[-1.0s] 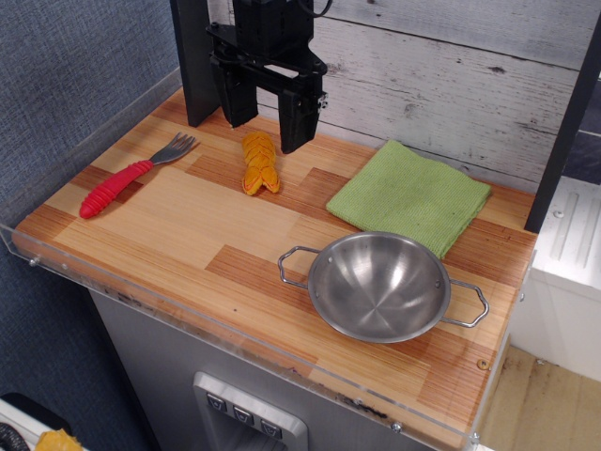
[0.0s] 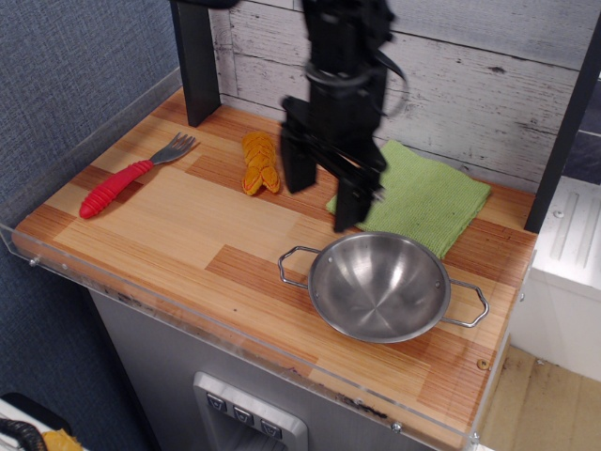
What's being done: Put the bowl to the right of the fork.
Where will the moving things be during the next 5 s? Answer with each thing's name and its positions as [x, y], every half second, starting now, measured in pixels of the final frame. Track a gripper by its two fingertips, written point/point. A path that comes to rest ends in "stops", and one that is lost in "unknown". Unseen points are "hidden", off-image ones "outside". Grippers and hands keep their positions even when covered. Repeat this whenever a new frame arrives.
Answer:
steel bowl with two handles: [379, 287] [379, 287] [381, 288] [332, 264] [250, 222] [167, 180] [127, 190] [150, 205] [173, 211] [154, 217] [149, 221]
black robot gripper: [300, 187]/[347, 226] [325, 224]/[367, 266] [334, 250]/[363, 280] [284, 236]/[302, 252] [198, 199]/[213, 212] [112, 163]/[124, 172] [70, 175]/[82, 183] [95, 187]/[107, 196] [120, 193]/[132, 201] [75, 179]/[113, 189] [64, 125]/[131, 143]

